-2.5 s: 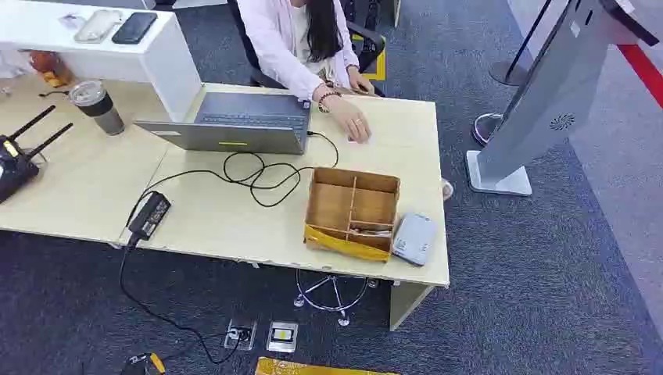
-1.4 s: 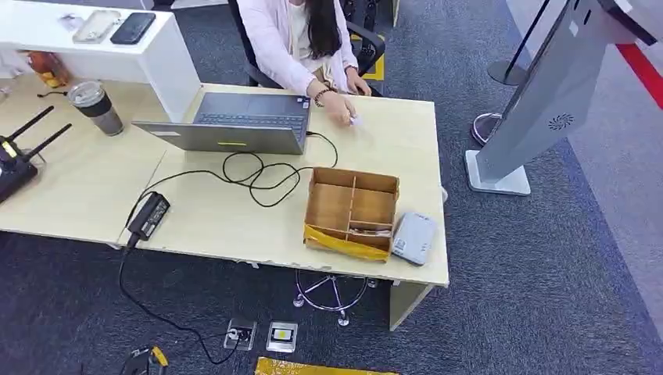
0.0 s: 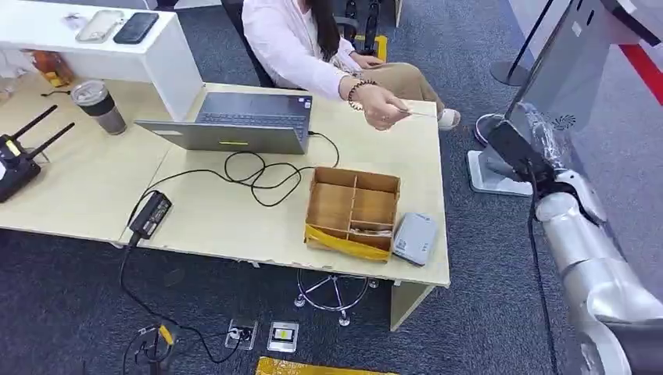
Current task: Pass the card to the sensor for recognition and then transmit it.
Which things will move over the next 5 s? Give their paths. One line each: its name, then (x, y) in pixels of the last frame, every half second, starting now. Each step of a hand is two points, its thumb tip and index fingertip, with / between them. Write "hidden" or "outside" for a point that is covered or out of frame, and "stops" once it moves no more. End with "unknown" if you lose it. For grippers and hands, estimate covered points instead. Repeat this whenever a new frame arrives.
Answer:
white ID card: (418, 114) (425, 129) (433, 136) (438, 133) (438, 147) (436, 157) (437, 185) (434, 208) (435, 220) (436, 232) (435, 233)
right robot hand: (491, 140)/(520, 105) (461, 143)/(490, 94) (440, 142)/(462, 88) (442, 137)/(451, 118) (443, 147)/(452, 127) (442, 157)/(450, 138) (444, 185)/(447, 166) (442, 207)/(445, 188) (443, 219)/(446, 200) (444, 230)/(447, 212) (444, 231)/(446, 213)
human hand on the left: (407, 109)/(406, 116) (417, 126)/(413, 132) (426, 135)/(420, 141) (422, 118)/(421, 128) (376, 98)/(379, 112) (289, 71)/(288, 85) (255, 88)/(235, 100) (260, 86)/(245, 103) (261, 86)/(246, 103) (262, 87)/(248, 103) (273, 88)/(261, 106)
human hand on the right: (366, 66)/(380, 64) (363, 62)/(378, 59) (360, 59)/(375, 55) (363, 63)/(376, 59) (362, 74)/(376, 72) (354, 92)/(368, 95) stops

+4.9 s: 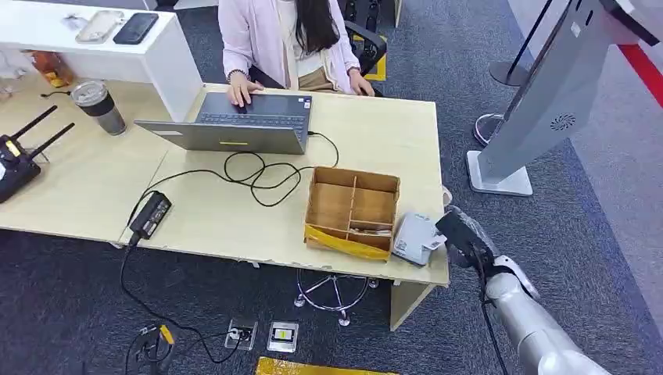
white ID card: (436, 241) (429, 200) (423, 159) (406, 130) (373, 121) (352, 109) (345, 116) (341, 120) stops
right robot hand: (445, 239)/(448, 222) (438, 198)/(440, 177) (430, 156)/(432, 132) (412, 131)/(414, 105) (379, 130)/(381, 103) (366, 140)/(379, 99) (429, 166)/(447, 115) (468, 181)/(487, 123) (463, 186)/(483, 126) (438, 213)/(458, 151) (396, 255)/(413, 193)
human hand on the left: (262, 87)/(249, 104) (318, 94)/(310, 115) (374, 101)/(372, 127) (396, 108)/(396, 134) (366, 117)/(363, 134) (355, 113)/(351, 122) (296, 96)/(286, 105) (265, 85)/(252, 95) (272, 83)/(260, 97) stops
human hand on the right: (356, 92)/(370, 95) (360, 82)/(374, 83) (364, 72)/(378, 71) (366, 67)/(380, 64) (366, 67)/(380, 65) (367, 77)/(380, 77) (360, 86)/(374, 88) (357, 92)/(370, 95) stops

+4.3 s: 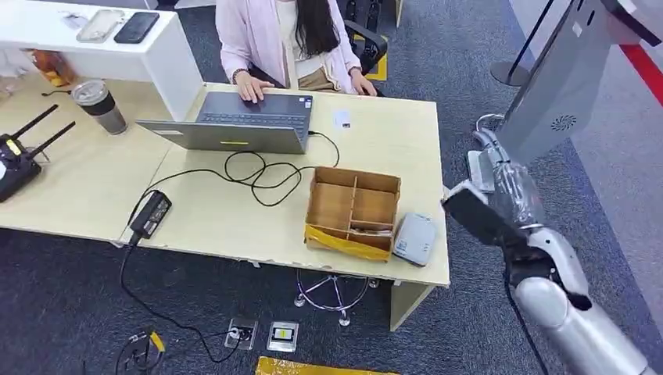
right robot hand: (455, 197)/(476, 134) (413, 238)/(431, 176) (376, 271)/(391, 209) (359, 267)/(373, 204) (350, 264)/(364, 202) (347, 261)/(361, 201) (345, 258)/(358, 200) (350, 258)/(362, 202) (354, 261)/(363, 204) (362, 256)/(369, 200) (367, 247)/(372, 201)

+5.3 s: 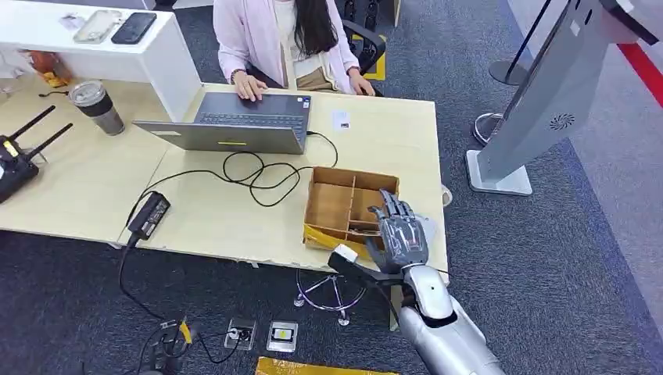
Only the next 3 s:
tan key card: (369, 231) (369, 231) (368, 231) (375, 217) (398, 181) (405, 130) (372, 120)
right robot hand: (368, 240)/(370, 208) (368, 245)/(372, 202) (370, 238)/(367, 220) (381, 220)/(375, 211) (405, 181)/(397, 174) (412, 125)/(403, 120) (382, 115)/(373, 110)
human hand on the left: (267, 86)/(260, 99) (267, 86)/(260, 99) (266, 86)/(260, 99) (267, 75)/(262, 87) (267, 43)/(268, 54) (337, 90)/(345, 116) (361, 115)/(364, 134)
human hand on the right: (356, 92)/(370, 95) (356, 92)/(370, 95) (356, 92)/(370, 95) (358, 91)/(371, 94) (361, 88)/(373, 92) (366, 75)/(380, 76) (366, 68)/(380, 66)

